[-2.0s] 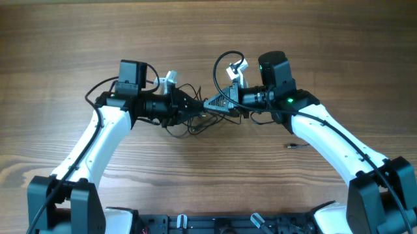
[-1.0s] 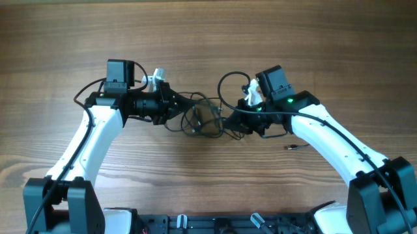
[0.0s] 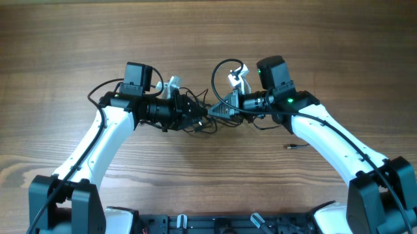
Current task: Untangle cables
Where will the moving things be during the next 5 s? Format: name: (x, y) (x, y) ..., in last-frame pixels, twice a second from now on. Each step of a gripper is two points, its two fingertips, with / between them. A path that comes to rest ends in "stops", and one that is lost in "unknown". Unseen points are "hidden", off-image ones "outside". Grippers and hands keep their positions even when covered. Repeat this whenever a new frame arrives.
robot's left gripper: (202, 118)/(206, 113) (202, 117)/(205, 113) (202, 116)/(205, 113) (203, 115)/(204, 114) (200, 114)/(200, 114) (199, 113)/(199, 113) (196, 112)/(196, 112) (199, 119)/(206, 112) (200, 118)/(205, 113) (199, 116)/(202, 114) (199, 115)/(200, 115)
robot's right gripper: (209, 112)/(209, 112) (209, 113)/(209, 113) (208, 112)/(208, 112) (207, 112)/(207, 112) (215, 120)/(215, 120) (215, 113)/(216, 113) (234, 111)/(234, 112) (214, 107)/(214, 107) (205, 114)/(206, 114) stops

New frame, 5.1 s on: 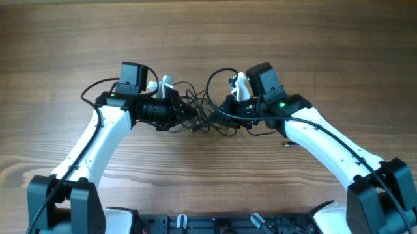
robot's left gripper: (196, 114)/(197, 114) (190, 112)/(190, 112) (200, 123)/(204, 118) (200, 118)/(203, 115) (198, 115)/(198, 115) (186, 110)/(186, 110) (197, 126)/(207, 118) (201, 125)/(210, 118) (201, 124)/(210, 119) (208, 123)/(210, 122) (185, 112)/(185, 112)
robot's right gripper: (210, 118)/(210, 118) (221, 118)/(222, 118) (208, 112)/(208, 112) (206, 114)/(206, 114) (212, 119)/(212, 119) (220, 120)/(220, 121) stops

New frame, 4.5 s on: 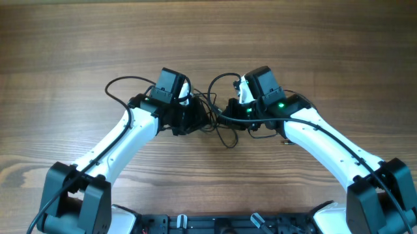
robot's left gripper: (208, 123)/(210, 122) (185, 112)/(185, 112) (204, 121)/(209, 116) (210, 127)/(217, 123) (207, 127)/(213, 124) (209, 122)/(210, 122) (188, 120)/(188, 120) (180, 114)/(180, 114) (152, 115)/(156, 102) (199, 130)/(212, 121) (198, 129)/(211, 117)
robot's right gripper: (219, 120)/(219, 120) (217, 120)/(217, 120) (217, 120)/(217, 120) (217, 120)/(217, 120) (217, 120)/(217, 120) (217, 121)/(218, 121) (223, 123)/(223, 123) (238, 122)/(239, 122) (248, 121)/(248, 122) (222, 116)/(222, 116) (218, 118)/(218, 118)

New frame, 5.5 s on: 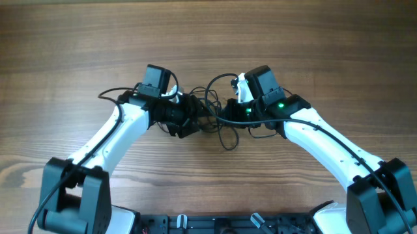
long black cable bundle: (201, 112) (201, 113) (200, 115) (189, 113) (184, 111) (185, 111) (187, 114) (189, 118) (190, 120) (182, 120) (187, 122)
short black cable: (238, 126) (238, 126) (236, 128) (224, 124) (222, 128) (218, 129) (218, 133) (218, 137) (218, 140) (211, 130) (212, 131)
robot's left gripper: (201, 128)/(212, 114) (206, 128)/(212, 121) (190, 119)/(190, 119) (172, 95)/(172, 95) (164, 93)/(164, 93) (163, 94)/(163, 94) (163, 95)/(163, 94) (162, 95)/(162, 94) (124, 95)/(124, 95) (185, 124)/(191, 119) (199, 140)/(207, 137)
robot's right gripper: (218, 118)/(218, 118) (218, 118)/(218, 118) (242, 131)/(242, 131) (253, 128)/(258, 129) (206, 120)/(213, 122) (205, 137)/(214, 141) (202, 127)/(210, 131) (220, 145)/(220, 145) (243, 142)/(243, 142) (209, 124)/(209, 124) (208, 125)/(208, 125)

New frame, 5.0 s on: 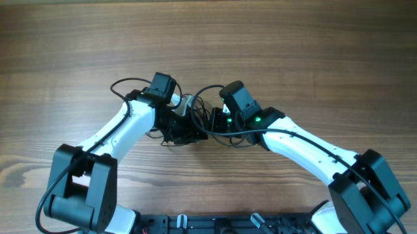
long black cable bundle: (187, 122) (184, 120) (179, 120) (190, 122) (215, 116) (240, 110) stops
short black cable: (212, 131) (220, 129) (225, 127) (226, 120) (232, 88) (238, 55) (265, 57) (293, 59) (310, 80) (325, 105) (329, 119)
robot's left gripper: (199, 140)/(207, 137) (176, 125)/(176, 125) (93, 111)/(92, 107) (136, 115)/(142, 106) (149, 121)/(159, 113) stops
robot's right gripper: (208, 125)/(208, 125) (232, 135)/(232, 135) (250, 134)/(251, 134) (244, 127)/(244, 127) (253, 33)/(253, 33) outside outside outside outside outside outside

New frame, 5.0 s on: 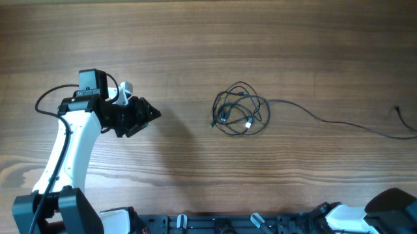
short black cable: (329, 119) (320, 115) (319, 114) (319, 114) (323, 107) (337, 71) (360, 82) (368, 97) (363, 95) (358, 92) (359, 91)
robot's right gripper: outside (377, 76)/(398, 97) (312, 108)/(334, 121) (313, 117)/(336, 124) (321, 133)/(321, 133) (343, 58)/(343, 58) (406, 52)/(406, 52) (413, 64)/outside (369, 66)/(396, 92) (282, 79)/(311, 82) (246, 108)/(255, 107)

